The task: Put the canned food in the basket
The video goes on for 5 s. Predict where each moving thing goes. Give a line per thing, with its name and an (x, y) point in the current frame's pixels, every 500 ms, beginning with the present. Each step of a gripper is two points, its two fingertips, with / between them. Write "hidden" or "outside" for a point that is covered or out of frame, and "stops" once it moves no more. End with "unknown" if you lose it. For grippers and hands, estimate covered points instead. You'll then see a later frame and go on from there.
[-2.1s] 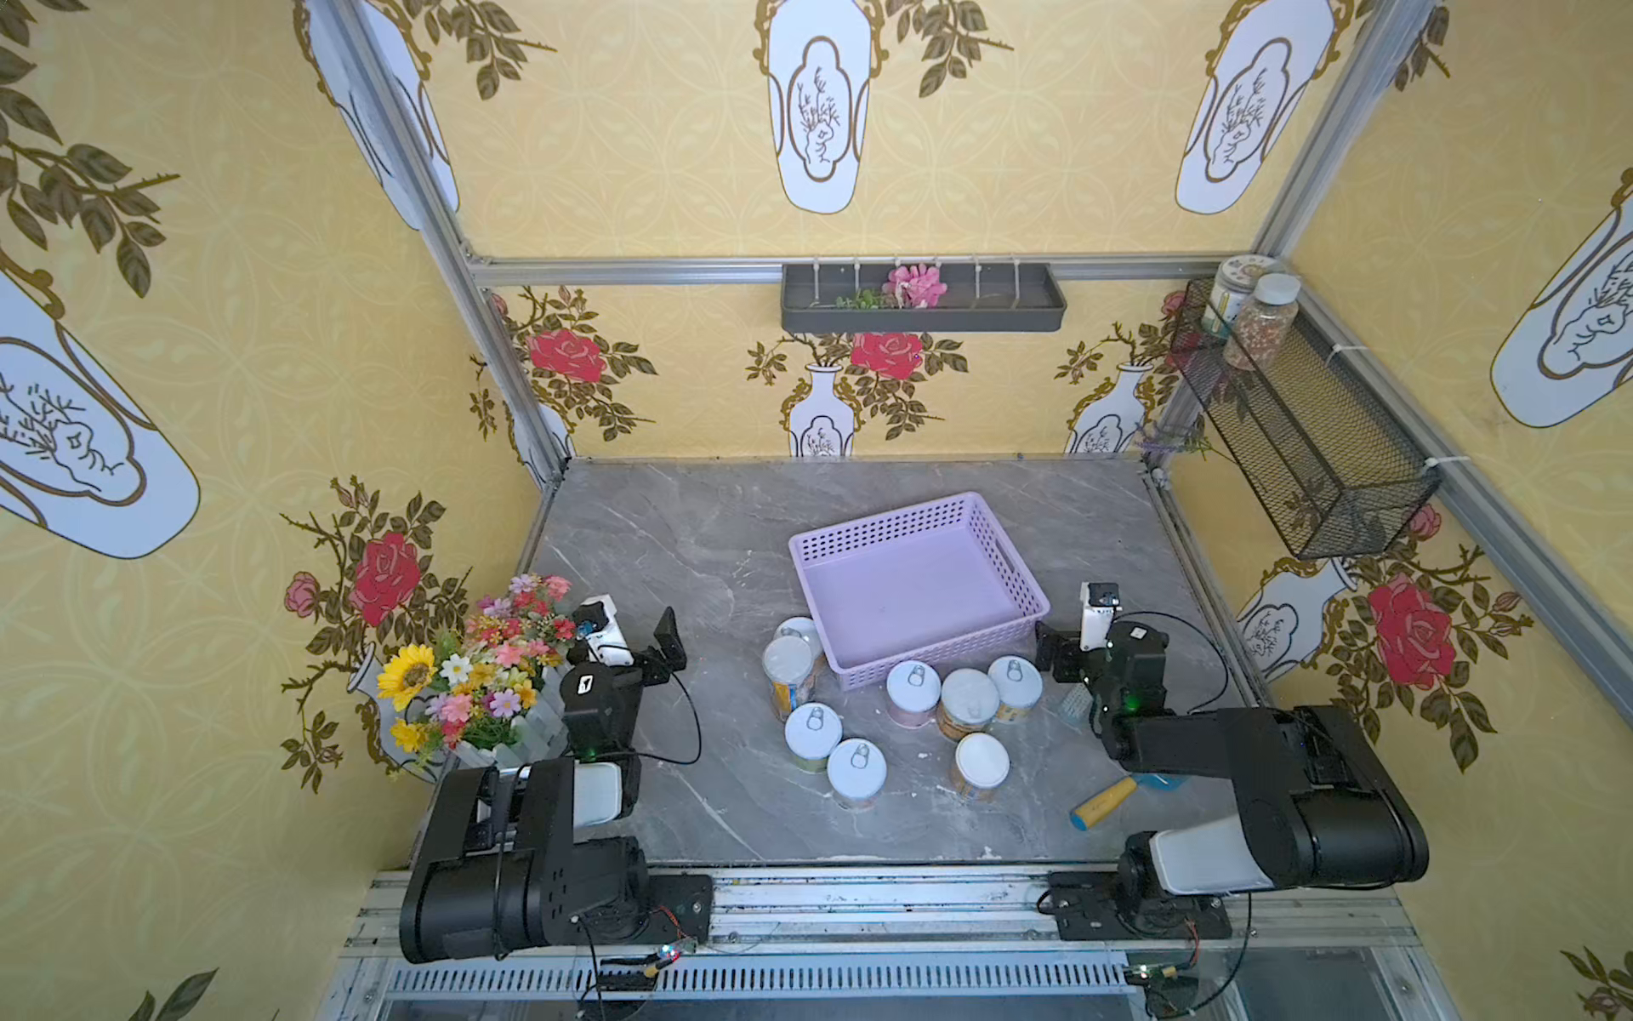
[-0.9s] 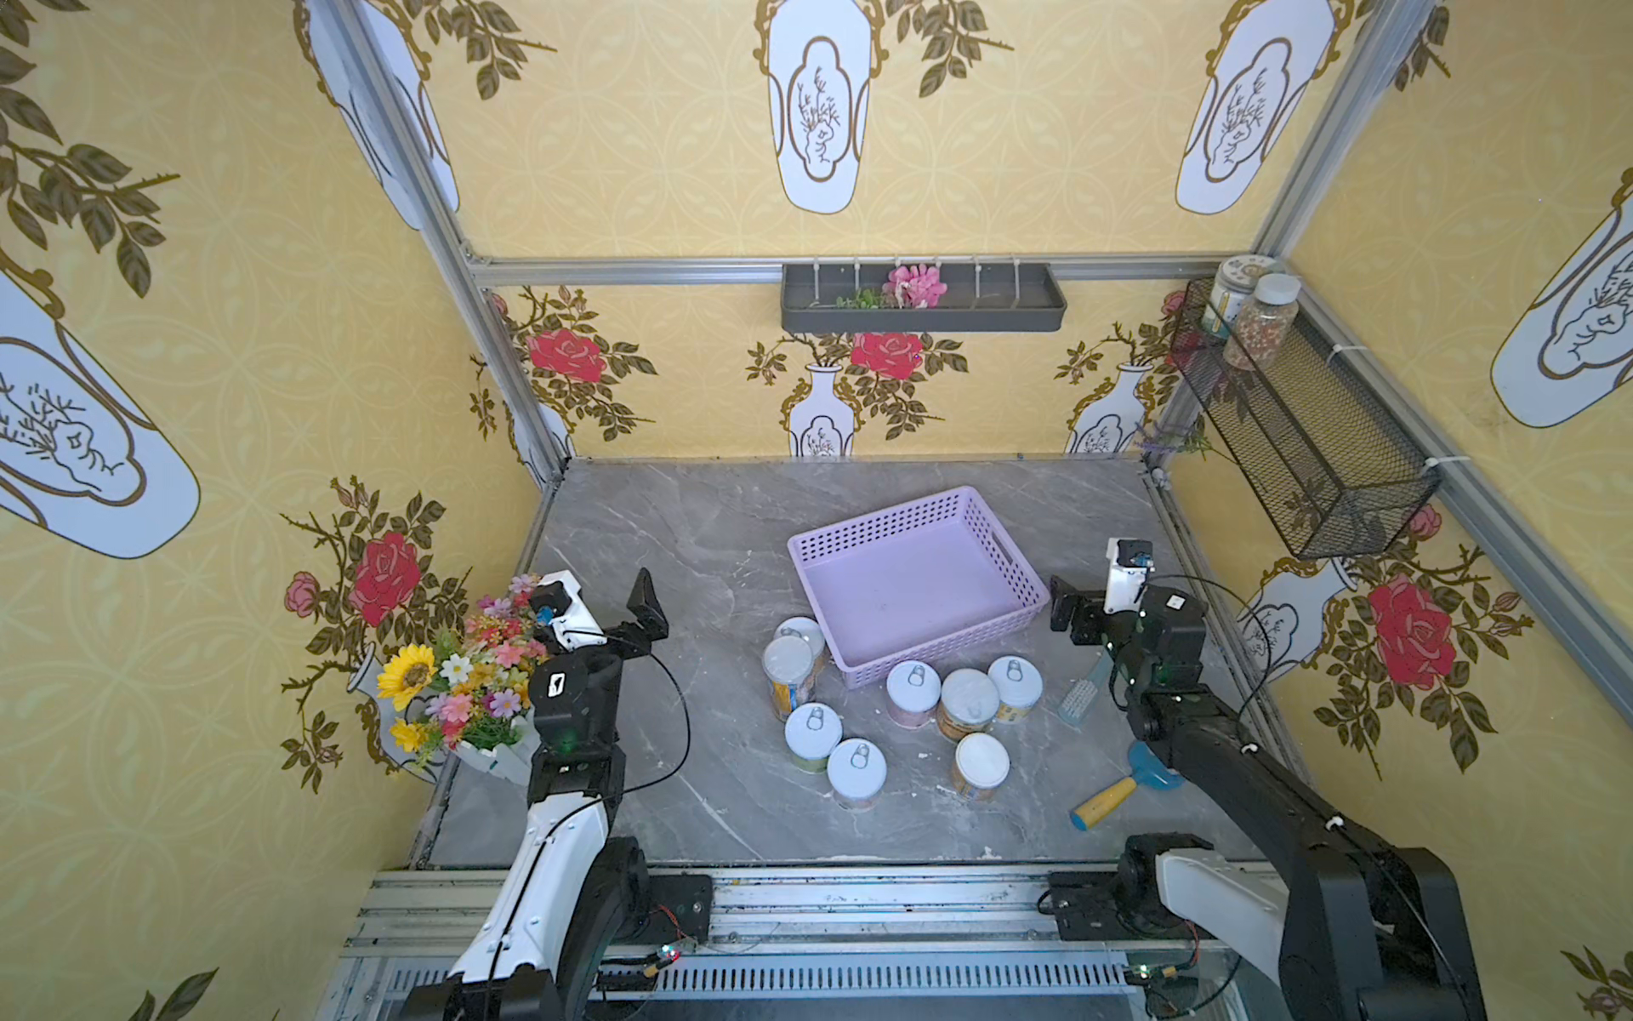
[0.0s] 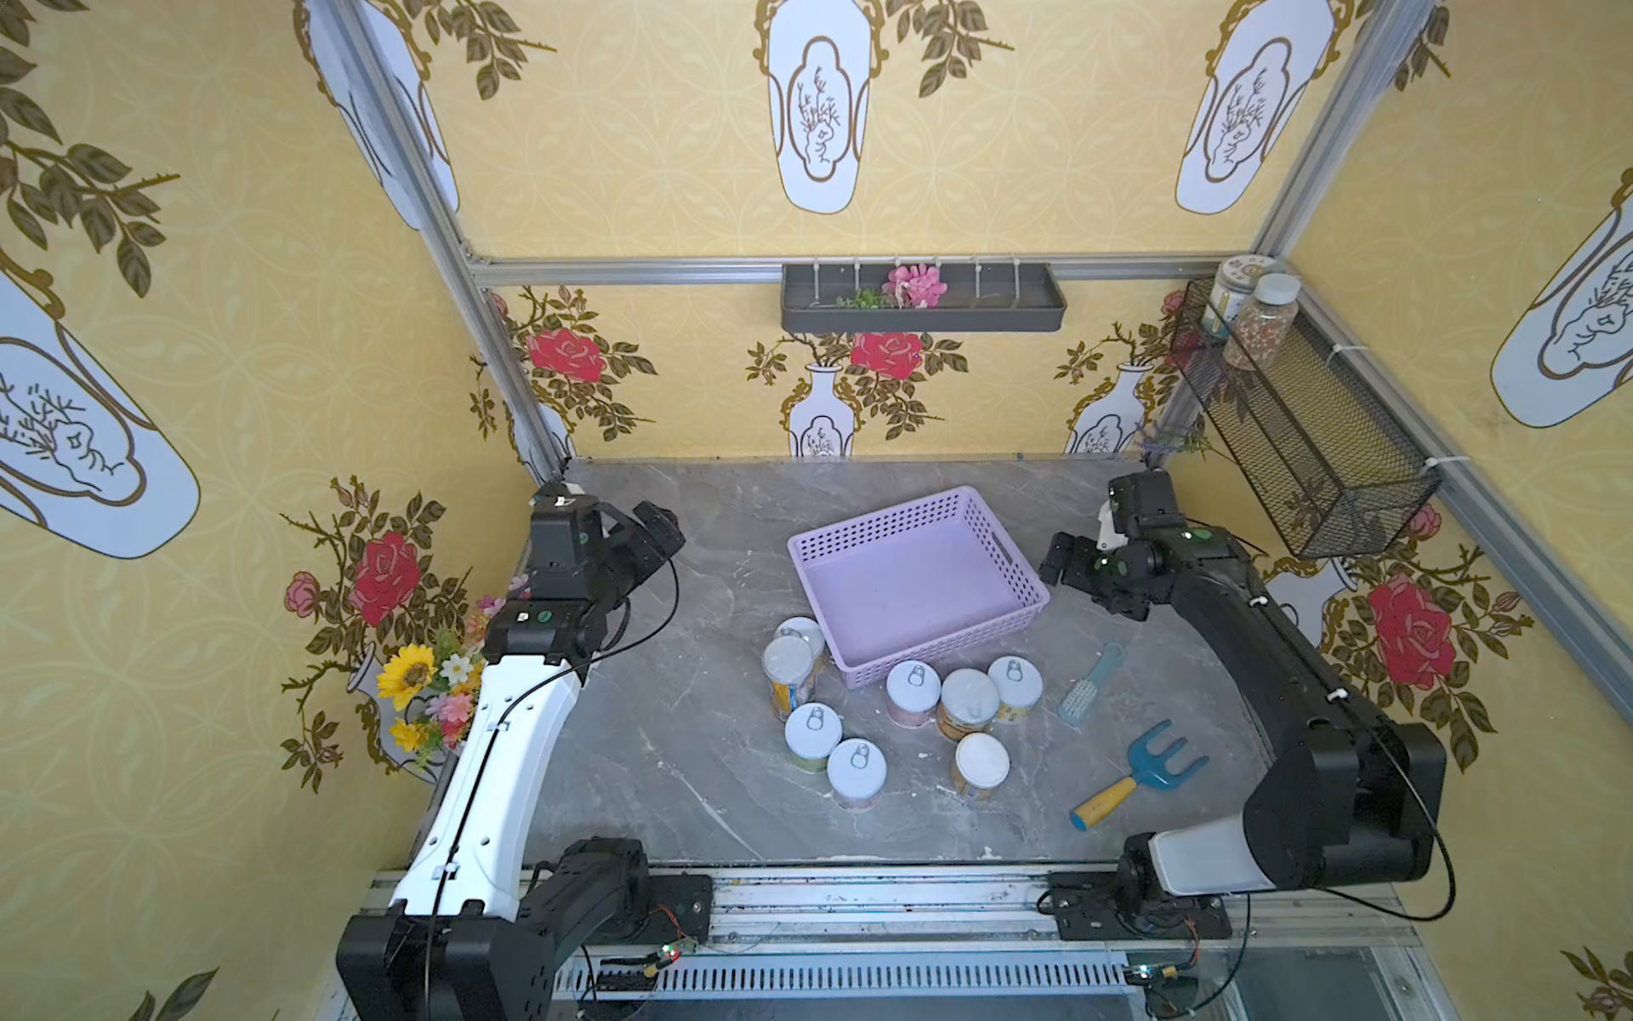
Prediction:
tall yellow and blue can: (791, 676) (791, 676) (791, 676) (791, 676) (791, 676) (791, 676) (791, 676) (790, 676) (787, 658) (792, 612) (802, 556)
robot's left gripper: (621, 561)/(671, 516) (702, 600)/(762, 563) (729, 644)/(794, 611) (749, 655)/(816, 624) (754, 673)/(823, 647) (763, 677)/(828, 656) (765, 679)/(826, 660) (766, 673)/(816, 657) (758, 659)/(809, 645) (765, 594)/(819, 580) (773, 534)/(822, 520)
robot's right gripper: (1041, 570)/(1102, 596) (1024, 591)/(1086, 607) (994, 593)/(1051, 605) (963, 617)/(1022, 618) (993, 600)/(1057, 608) (928, 627)/(989, 618) (906, 639)/(955, 636) (911, 653)/(959, 651) (909, 653)/(958, 652) (907, 637)/(959, 637) (916, 614)/(972, 612)

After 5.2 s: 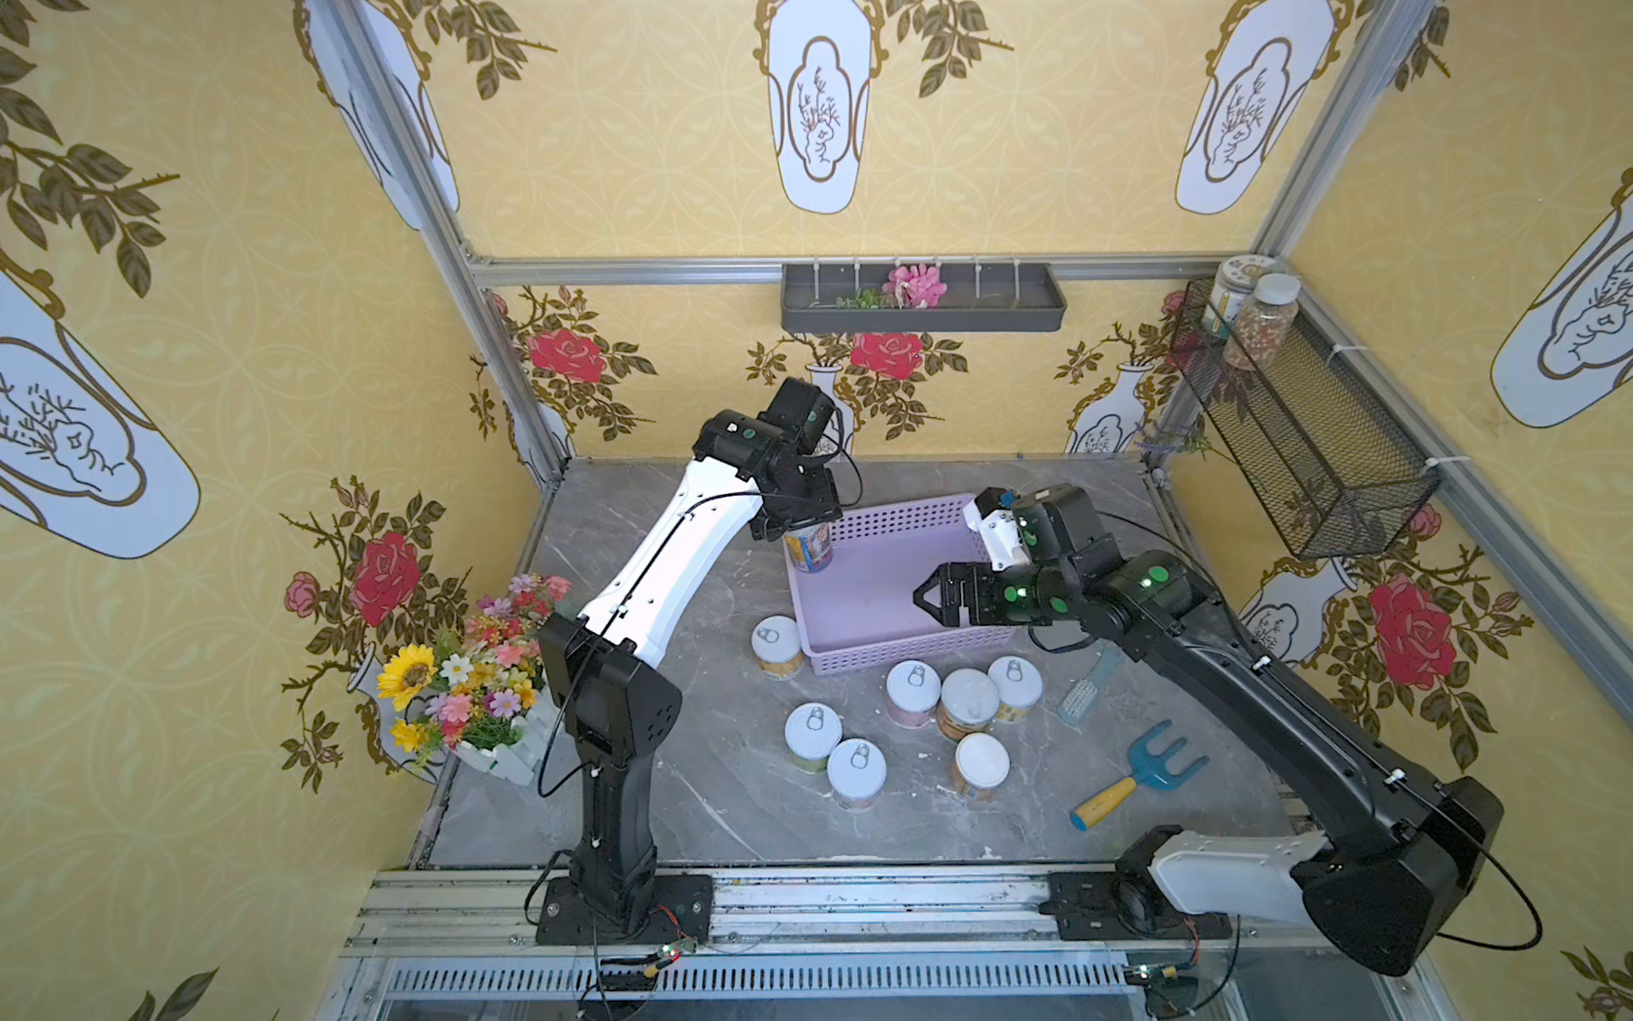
robot's left gripper: (779, 523)/(826, 510) (789, 508)/(833, 497) (788, 519)/(831, 510) (788, 525)/(831, 516) (786, 529)/(828, 520) (773, 526)/(830, 512) (778, 494)/(837, 475) (775, 523)/(838, 506) (815, 610)/(871, 595) (815, 634)/(867, 614) (810, 640)/(863, 621)
robot's right gripper: (915, 598)/(971, 598) (934, 581)/(998, 581) (923, 583)/(982, 583) (926, 580)/(977, 585) (927, 587)/(978, 592) (928, 594)/(980, 599) (930, 600)/(983, 604) (957, 625)/(1023, 623) (949, 679)/(1017, 677) (939, 694)/(1008, 691) (938, 696)/(1000, 693)

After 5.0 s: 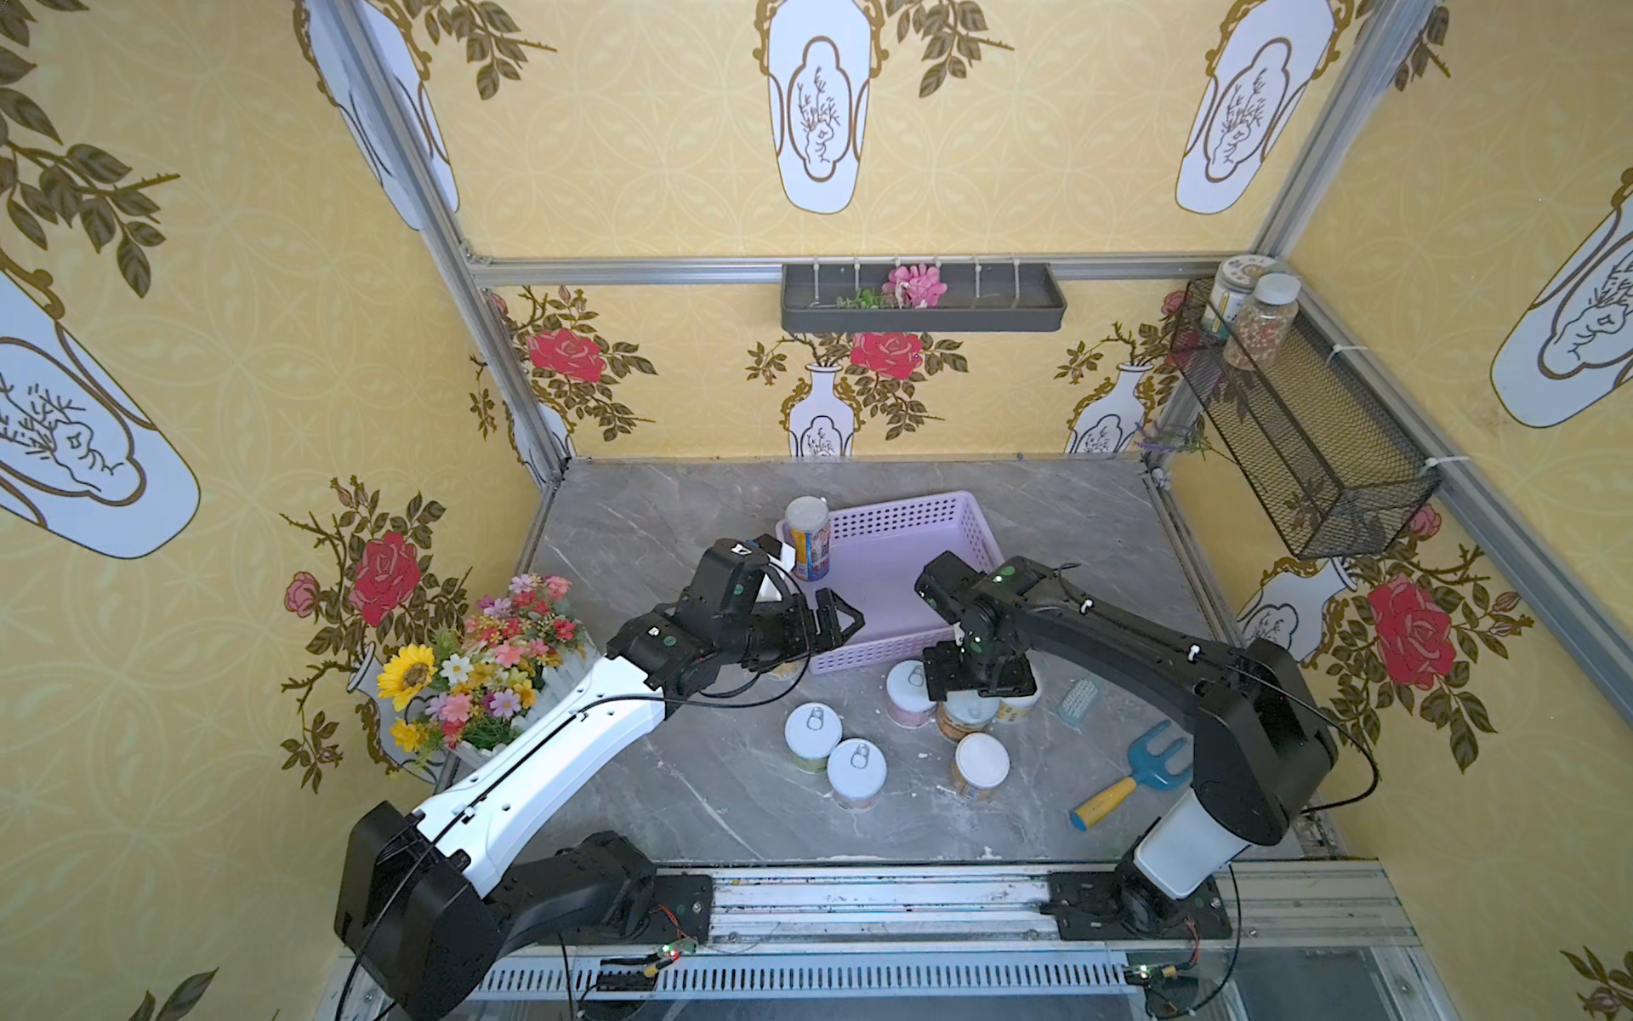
orange can with plastic lid: (967, 704) (967, 704) (967, 697) (965, 655) (935, 604) (898, 562) (877, 547) (864, 544) stops
robot's left gripper: (810, 640)/(863, 621) (810, 638)/(864, 620) (803, 640)/(859, 621) (784, 637)/(835, 609) (766, 636)/(804, 598) (761, 606)/(794, 567) (761, 602)/(796, 565) (761, 607)/(797, 570) (759, 613)/(796, 576) (739, 602)/(790, 568) (718, 666)/(778, 637)
robot's right gripper: (938, 696)/(1000, 693) (940, 700)/(996, 697) (942, 690)/(999, 686) (947, 653)/(1006, 647) (913, 588)/(967, 583) (876, 548)/(925, 545) (851, 536)/(897, 533) (843, 536)/(887, 531) (835, 531)/(887, 527) (847, 513)/(901, 509) (869, 557)/(927, 546)

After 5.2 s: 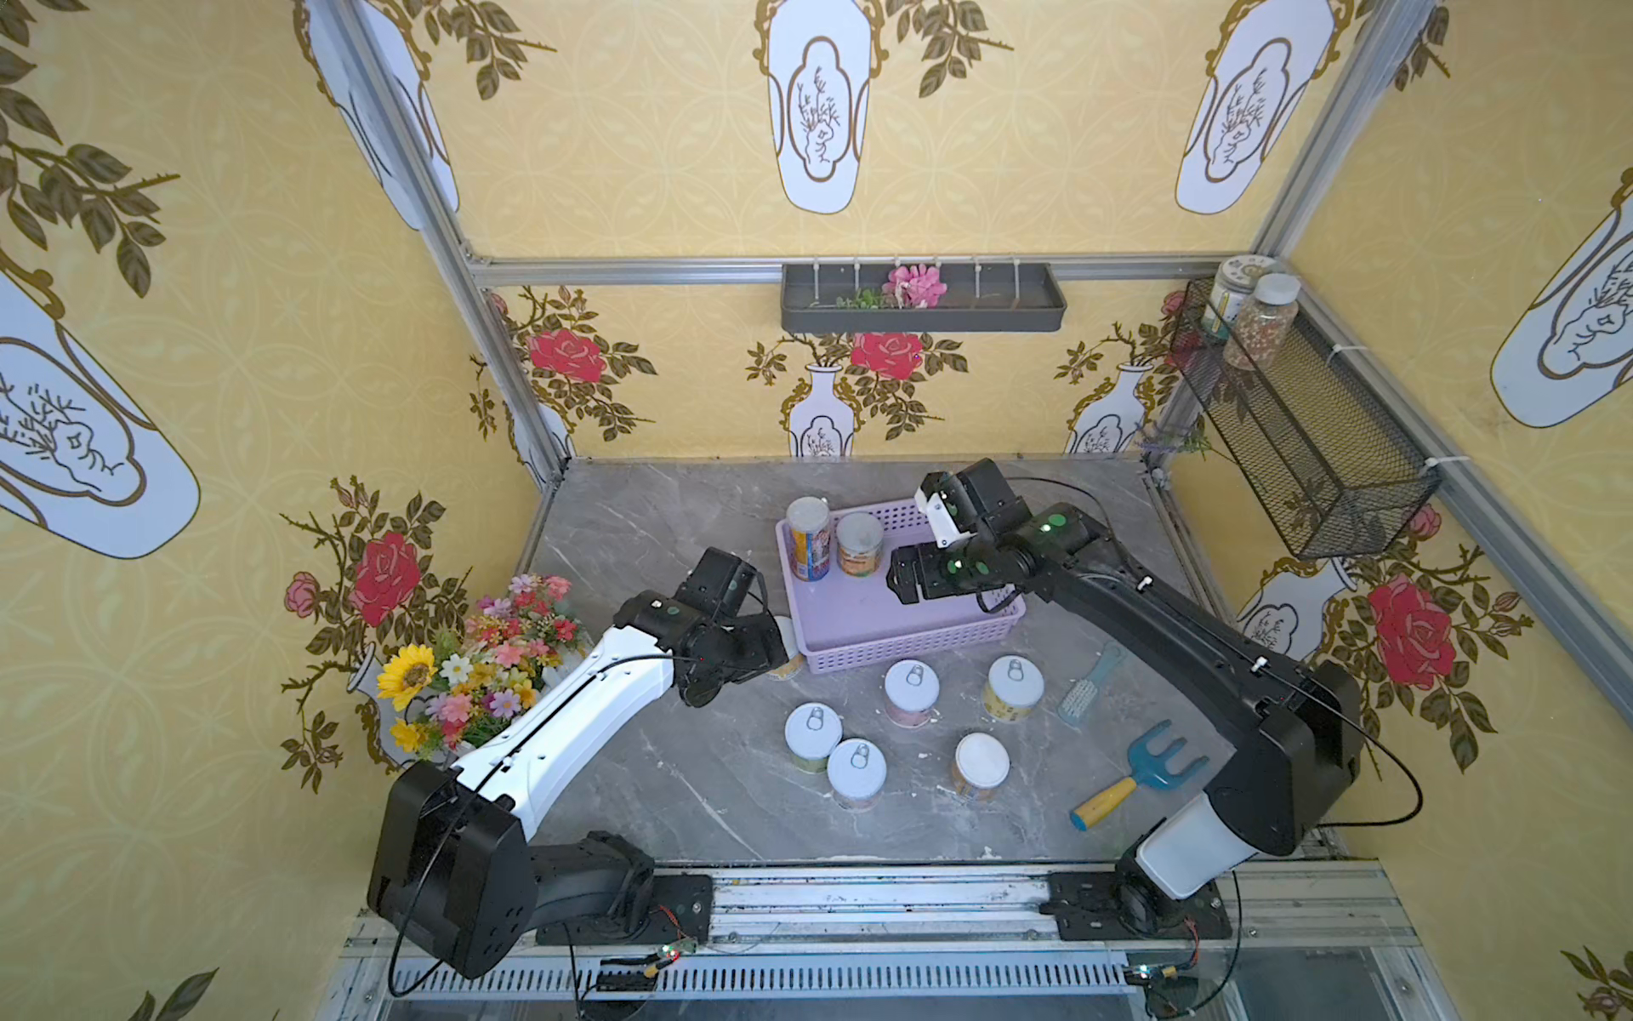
short yellow pull-tab can: (778, 646) (778, 646) (778, 646) (779, 646) (779, 644) (776, 625) (812, 589) stops
robot's left gripper: (719, 682)/(780, 655) (733, 699)/(793, 674) (744, 683)/(804, 659) (751, 658)/(807, 637) (756, 650)/(805, 634) (743, 625)/(797, 612) (787, 587)/(841, 573) (806, 584)/(858, 571) (799, 590)/(851, 580) (794, 586)/(844, 579) (788, 583)/(836, 578)
robot's right gripper: (889, 581)/(949, 572) (917, 589)/(980, 585) (921, 592)/(984, 590) (922, 604)/(985, 603) (921, 607)/(983, 606) (963, 579)/(1024, 591) (994, 559)/(1049, 576) (959, 577)/(1009, 583) (950, 605)/(1004, 606) (968, 588)/(1027, 589) (968, 590)/(1026, 591)

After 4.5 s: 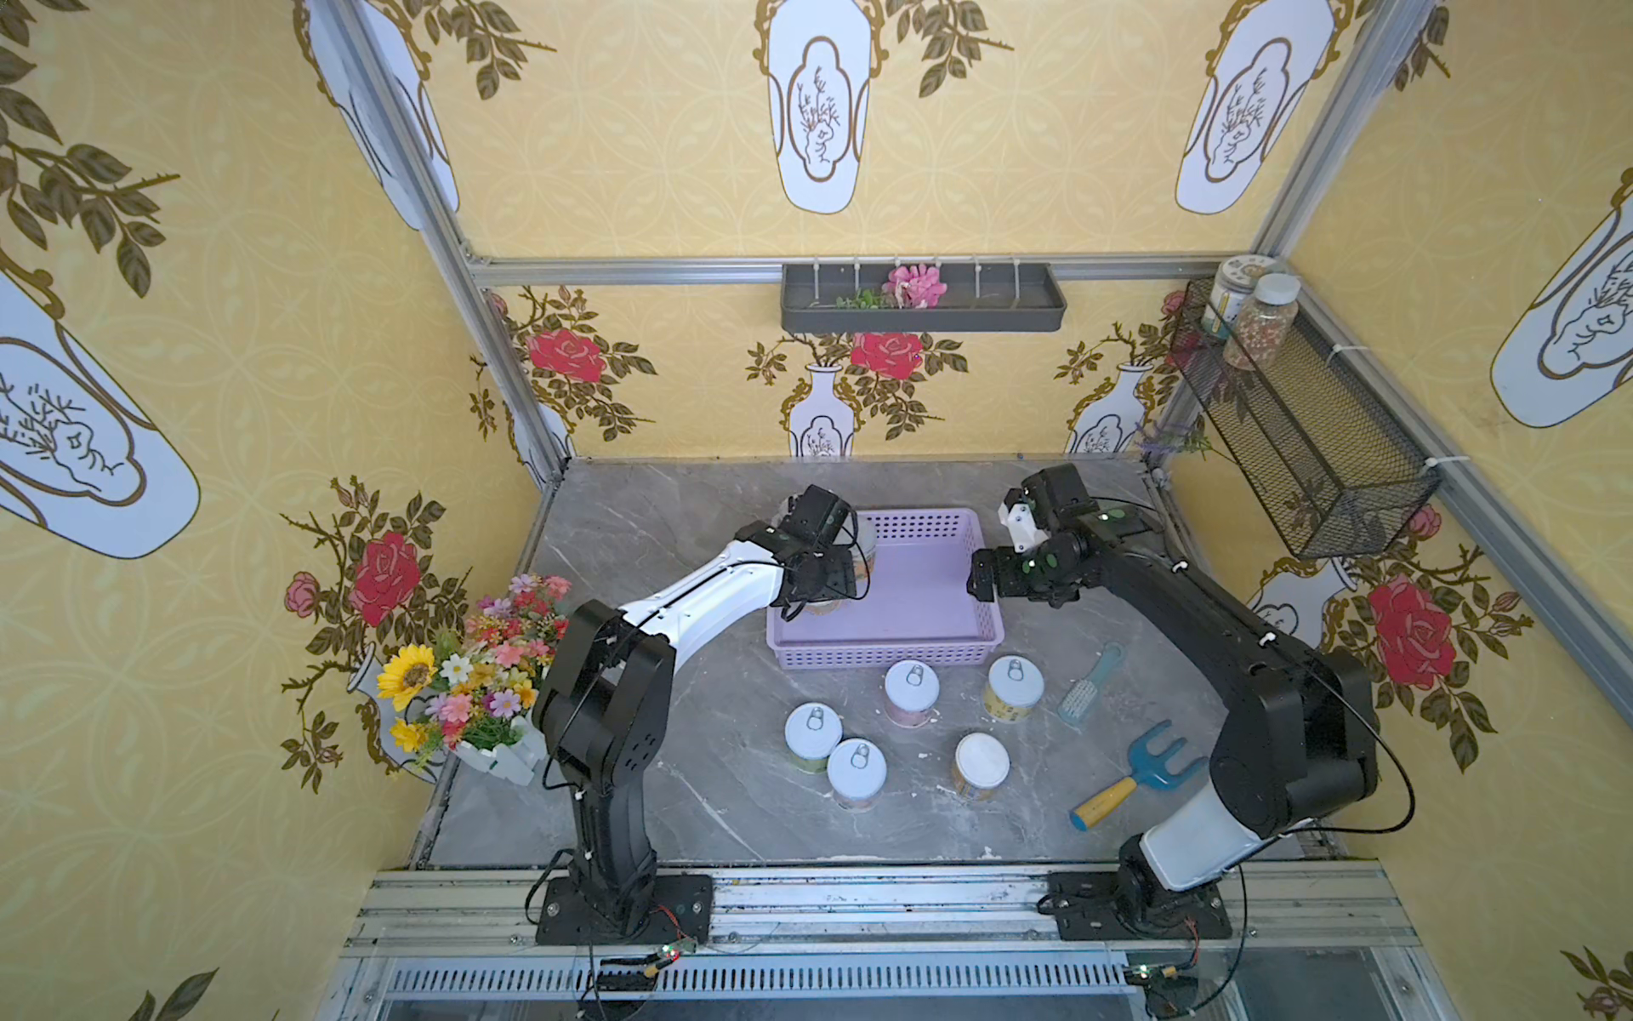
robot's left gripper: (794, 586)/(844, 579) (788, 583)/(836, 578) (788, 579)/(835, 575) (783, 573)/(839, 569) (784, 556)/(843, 549) (778, 587)/(841, 566) (767, 656)/(817, 621) (769, 676)/(816, 640) stops
robot's right gripper: (968, 588)/(1027, 589) (968, 590)/(1026, 591) (920, 588)/(966, 587) (912, 590)/(957, 592) (914, 589)/(960, 589) (904, 651)/(966, 639) (884, 688)/(950, 678) (878, 692)/(944, 687) (881, 688)/(947, 686) stops

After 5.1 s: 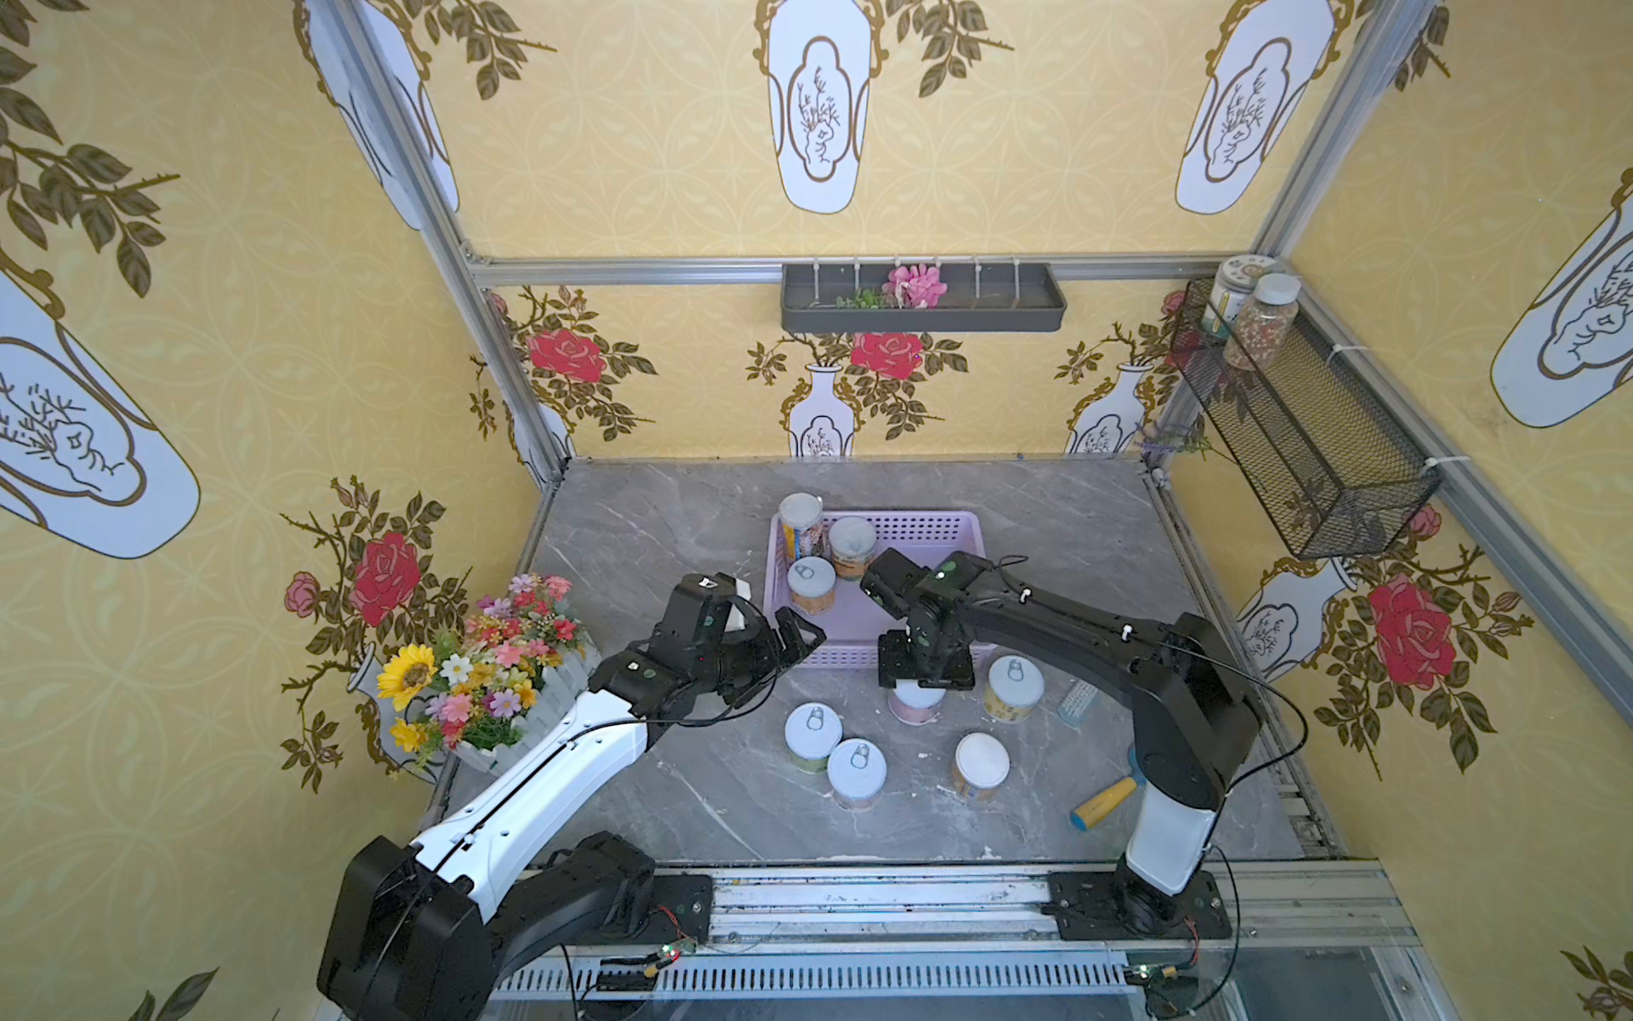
pink pull-tab can: (919, 689) (898, 633) (894, 596) (875, 583) (859, 588) stops
robot's left gripper: (778, 670)/(823, 636) (758, 655)/(795, 614) (755, 644)/(796, 607) (768, 638)/(820, 612) (765, 637)/(818, 612) (763, 639)/(816, 614) (763, 640)/(816, 615) (768, 641)/(830, 625) (820, 691)/(883, 681) (859, 752)/(922, 747) (849, 759)/(911, 748)
robot's right gripper: (891, 684)/(944, 685) (874, 627)/(929, 627) (868, 582)/(918, 585) (853, 573)/(899, 577) (838, 576)/(883, 582) (833, 576)/(877, 583) (822, 562)/(874, 571) (883, 572)/(945, 578) (947, 699)/(1022, 698) (956, 755)/(1031, 766) (946, 757)/(1019, 771)

